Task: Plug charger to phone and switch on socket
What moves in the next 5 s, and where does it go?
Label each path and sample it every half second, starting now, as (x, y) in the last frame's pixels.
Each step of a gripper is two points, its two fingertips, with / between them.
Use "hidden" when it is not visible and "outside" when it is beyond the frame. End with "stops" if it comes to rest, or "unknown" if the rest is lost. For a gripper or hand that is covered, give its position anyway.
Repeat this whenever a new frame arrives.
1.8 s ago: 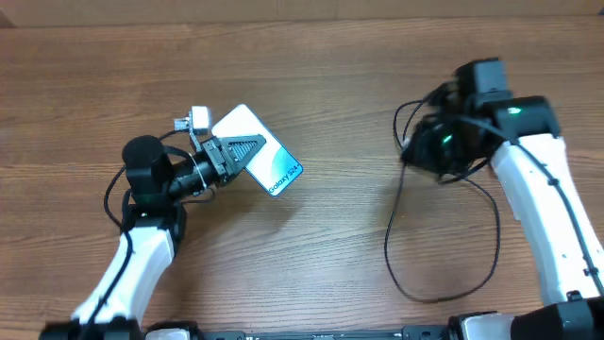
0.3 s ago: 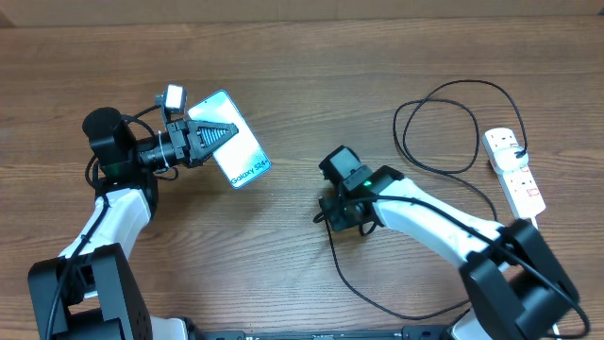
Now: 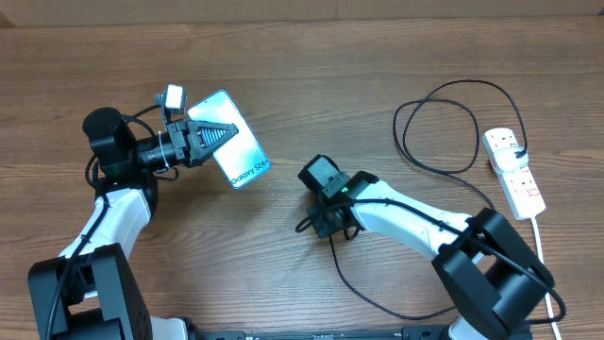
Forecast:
Galaxy S24+ smartphone: (229, 139) (230, 139) (236, 142) (251, 147) (259, 150) (264, 152) stops
black charger cable: (432, 187) (430, 186) (425, 187) (418, 188) stops
robot's left gripper: (236, 131)/(236, 130) (236, 131)/(236, 131) (238, 132)/(238, 132) (261, 139)/(261, 139) (270, 143)/(270, 143) stops
robot's right gripper: (320, 223)/(337, 215) (328, 218)/(328, 218) (302, 220)/(302, 220) (291, 226)/(292, 226) (292, 222)/(292, 222) stops

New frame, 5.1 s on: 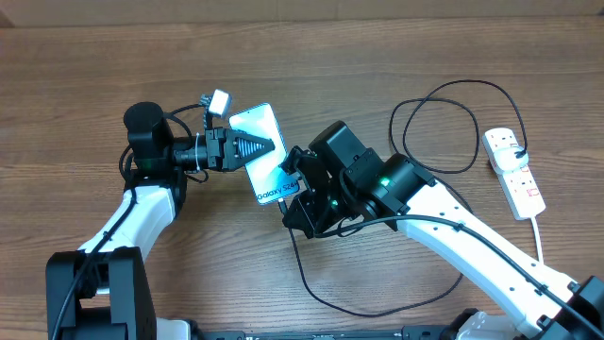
Galaxy S24+ smartphone: (264, 154) (268, 155) (269, 144) (267, 136) (266, 135) (263, 130) (263, 129) (276, 148) (289, 167) (292, 182) (284, 187)
robot's left gripper: (273, 146)/(273, 146) (278, 148)/(278, 148) (276, 131)/(276, 131) (275, 129)/(275, 128) (275, 128)/(275, 128) (274, 123)/(274, 123) (275, 125)/(275, 125) (297, 133)/(297, 133) (309, 164)/(309, 164) (298, 181)/(298, 181) (285, 184)/(291, 183)
robot's right gripper: (288, 221)/(288, 221) (285, 214)/(291, 210) (289, 236)/(322, 217) (299, 196)/(308, 192) (299, 192)/(299, 192) (294, 187)/(294, 187) (294, 189)/(294, 188) (306, 194)/(354, 173) (383, 201)/(438, 186) (382, 197)/(438, 185) (378, 192)/(434, 180)

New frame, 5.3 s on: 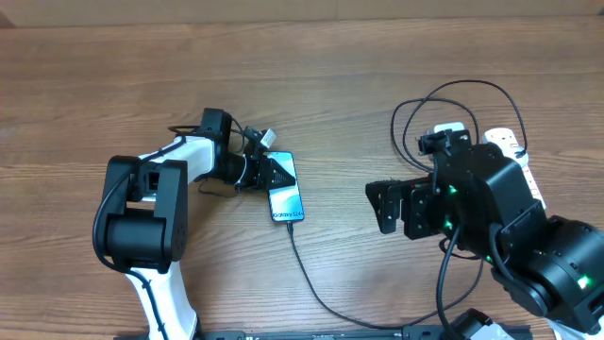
Galaxy S24+ smartphone: (284, 187) (289, 184) (293, 188) (293, 188) (297, 187) (300, 186) stops
robot's left gripper: (284, 183)/(291, 182) (290, 176)/(295, 176) (295, 184)/(302, 186) (295, 182)/(307, 182) (288, 183)/(303, 179) (288, 184)/(304, 186) (290, 178)/(308, 179) (284, 178)/(314, 175) (241, 180)/(279, 173) (137, 149)/(198, 142) (106, 219)/(167, 197)
robot's right gripper: (372, 189)/(428, 179) (373, 190)/(428, 181) (373, 191)/(429, 182) (373, 191)/(429, 181) (373, 191)/(429, 181) (373, 191)/(429, 181) (374, 193)/(430, 183) (374, 192)/(430, 183) (361, 166)/(409, 157) (440, 207)/(440, 207) (546, 159)/(546, 159)

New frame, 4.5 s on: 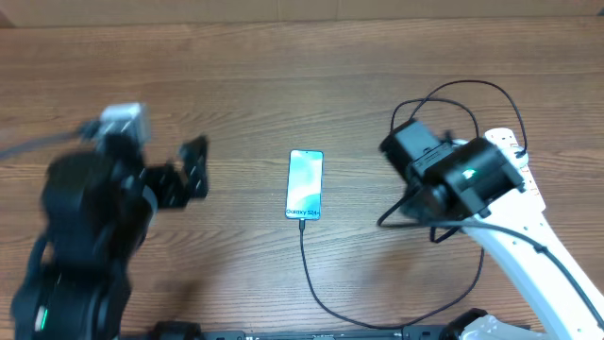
robot's left gripper: (137, 149)/(198, 142) (106, 219)/(167, 197) (108, 228)/(168, 206) (108, 231)/(168, 209) (108, 231)/(169, 209) (108, 233)/(169, 210) (109, 237)/(169, 214) stops
robot's right gripper: (440, 207)/(440, 207) (546, 159)/(546, 159) (531, 160)/(531, 160) (528, 167)/(528, 167) (530, 167)/(530, 167) (524, 172)/(524, 172) (530, 170)/(530, 170) (512, 153)/(554, 195) (516, 179)/(560, 222) (511, 190)/(560, 231) (460, 177)/(506, 185)

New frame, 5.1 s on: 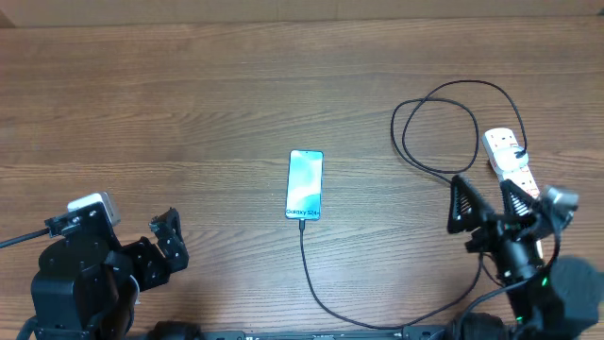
robot's left gripper: (110, 239)/(170, 216) (110, 239)/(170, 216) (110, 239)/(170, 216) (110, 239)/(170, 216) (110, 239)/(170, 216) (110, 239)/(170, 216) (109, 254)/(170, 231) (131, 208)/(187, 191) (154, 218)/(200, 206) (164, 202)/(208, 194) (165, 203)/(210, 195)
robot's right gripper: (456, 178)/(502, 180) (451, 188)/(497, 176) (452, 185)/(496, 176) (447, 185)/(486, 190) stops

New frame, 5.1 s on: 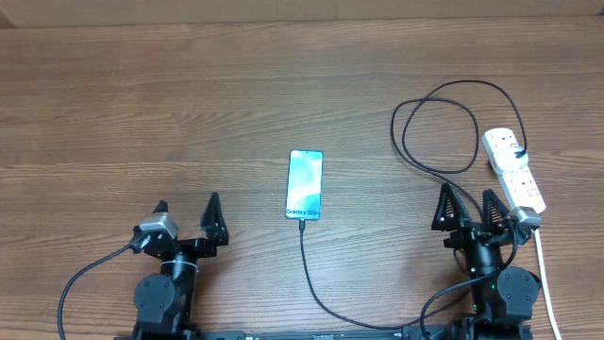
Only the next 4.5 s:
robot's right gripper: (447, 186)/(486, 191) (447, 186)/(486, 191) (447, 186)/(486, 191) (445, 186)/(486, 191) (435, 189)/(481, 189) stops

